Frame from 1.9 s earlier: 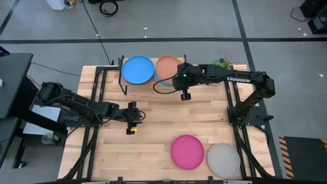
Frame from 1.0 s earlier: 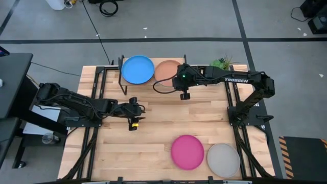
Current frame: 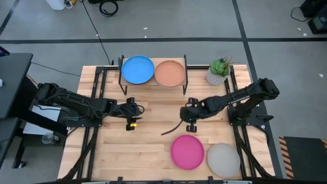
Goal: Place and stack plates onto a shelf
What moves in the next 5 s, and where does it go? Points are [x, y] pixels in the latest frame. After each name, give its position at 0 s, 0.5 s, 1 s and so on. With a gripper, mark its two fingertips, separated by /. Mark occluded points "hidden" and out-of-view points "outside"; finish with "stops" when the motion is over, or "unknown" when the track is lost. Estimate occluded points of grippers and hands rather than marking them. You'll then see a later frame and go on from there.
grey plate: [224, 160] [224, 160] [224, 160] [224, 160] [224, 160] [213, 151] [191, 120] [174, 88] [168, 71] [170, 74] [170, 74]
robot's right gripper: [185, 118]/[185, 115] [192, 134]/[192, 130] [212, 144]/[212, 139] [217, 145]/[216, 141] [218, 144]/[218, 142] [218, 138]/[218, 138] [196, 105]/[197, 104] [182, 73]/[182, 72] [177, 62]/[178, 62] [179, 62]/[181, 60] [180, 78]/[182, 75]

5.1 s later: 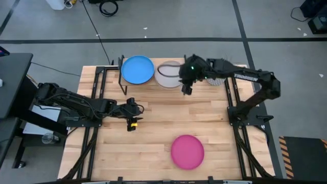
pink plate: [188, 152] [188, 152] [188, 152] [188, 152] [187, 152] [187, 152] [181, 147] [166, 121] [147, 80] [138, 67] [138, 68]
robot's left gripper: [143, 113]/[143, 118] [145, 113]/[145, 118] [148, 114]/[148, 119] [161, 134]/[159, 139] [169, 149]/[166, 154] [172, 152]/[168, 155] [170, 153]/[168, 153] [157, 140]/[157, 140] [146, 94]/[146, 94] [141, 80]/[141, 81] [142, 81]/[142, 86]
robot's right gripper: [179, 81]/[180, 78] [182, 82]/[184, 79] [185, 87]/[186, 84] [191, 104]/[192, 101] [191, 113]/[193, 110] [193, 114]/[194, 111] [192, 114]/[194, 110] [195, 113]/[196, 110] stops

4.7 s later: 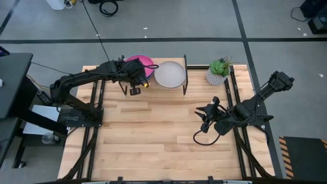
robot's left gripper: [140, 78]/[141, 81] [147, 95]/[147, 100] [144, 112]/[143, 117] [136, 106]/[136, 111] [128, 105]/[129, 110] [128, 106]/[128, 110] [128, 110]/[127, 114] stops
robot's right gripper: [195, 112]/[196, 109] [195, 111]/[197, 108] [202, 108]/[203, 106] [201, 102]/[201, 102] [206, 97]/[206, 97] stops

